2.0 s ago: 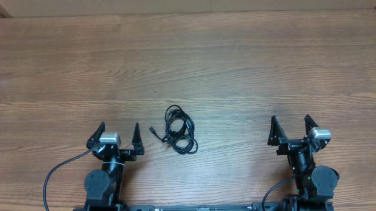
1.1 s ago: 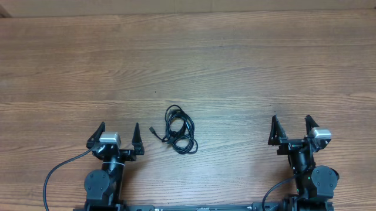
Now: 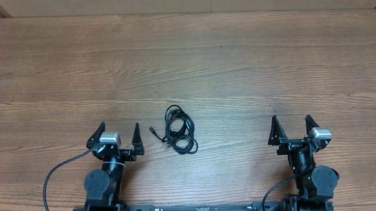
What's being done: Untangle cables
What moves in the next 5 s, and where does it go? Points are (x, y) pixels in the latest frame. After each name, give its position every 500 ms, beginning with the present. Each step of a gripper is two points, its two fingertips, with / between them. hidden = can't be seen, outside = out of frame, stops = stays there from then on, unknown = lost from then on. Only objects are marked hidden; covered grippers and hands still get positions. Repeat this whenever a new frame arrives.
robot's left gripper: (105, 123)/(137, 124) (105, 123)/(137, 124) (105, 123)/(137, 124) (105, 123)/(137, 124) (109, 123)/(140, 125) (112, 126)/(142, 128) (115, 123)/(144, 125) (118, 121)/(146, 123) stops

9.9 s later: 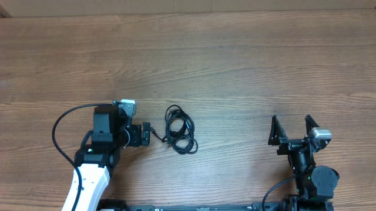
robot's left gripper: (121, 122)/(149, 126) (121, 122)/(149, 126) (121, 122)/(149, 126) (121, 122)/(149, 126) (121, 122)/(149, 126) (121, 122)/(149, 126) (121, 122)/(149, 126) (124, 121)/(150, 124) (127, 111)/(154, 117) (145, 114)/(170, 124) (147, 119)/(171, 127)

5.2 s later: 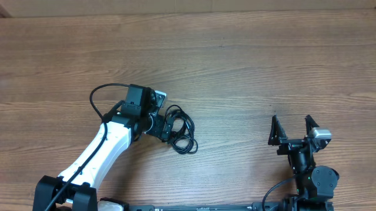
tangled black cable bundle: (179, 130) (179, 130) (179, 130) (179, 130) (179, 130) (179, 130) (178, 132) (176, 131) (182, 122) (191, 108) (196, 106)
robot's left gripper: (147, 117)/(172, 126) (147, 116)/(172, 124) (147, 116)/(172, 124) (149, 118)/(173, 127) (156, 119)/(179, 128) (157, 120)/(178, 128) (163, 121)/(172, 125) (167, 123)/(168, 123) (170, 109)/(171, 109) (179, 107)/(179, 107) (181, 109)/(181, 108)

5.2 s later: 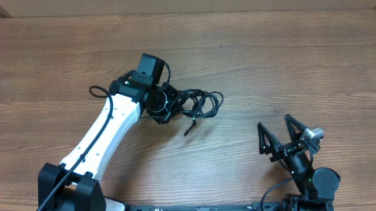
robot's left gripper: (182, 109)/(182, 109) (186, 110)/(186, 110) (187, 110)/(187, 110) (191, 105)/(191, 105) (186, 110)/(186, 110) stops
robot's right gripper: (259, 125)/(283, 116) (267, 121)/(290, 115) (251, 101)/(263, 97) (215, 109)/(221, 105) (198, 115)/(206, 111) (199, 113)/(207, 110) (196, 114)/(205, 110) (198, 111)/(205, 108) (200, 110)/(204, 109) stops

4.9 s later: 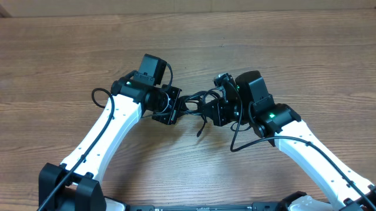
tangled black cable bundle: (199, 104) (199, 104) (200, 104) (200, 104) (199, 105) (198, 105) (196, 104) (195, 104) (194, 106) stops
robot's left gripper: (187, 111)/(187, 111) (183, 109)/(183, 109) (183, 108)/(183, 108) (188, 109)/(189, 109) (190, 109)/(190, 109) (189, 109)/(189, 109) (182, 109)/(182, 109) (176, 107)/(176, 107) (175, 109)/(175, 109) (180, 105)/(180, 105) (180, 102)/(180, 102)
robot's right gripper: (203, 109)/(203, 109) (203, 109)/(203, 109) (197, 111)/(208, 107) (199, 111)/(205, 108) (201, 110)/(204, 109) (202, 110)/(202, 110) (201, 108)/(201, 108) (199, 109)/(199, 109) (210, 112)/(210, 112) (213, 105)/(213, 105) (200, 108)/(221, 106)

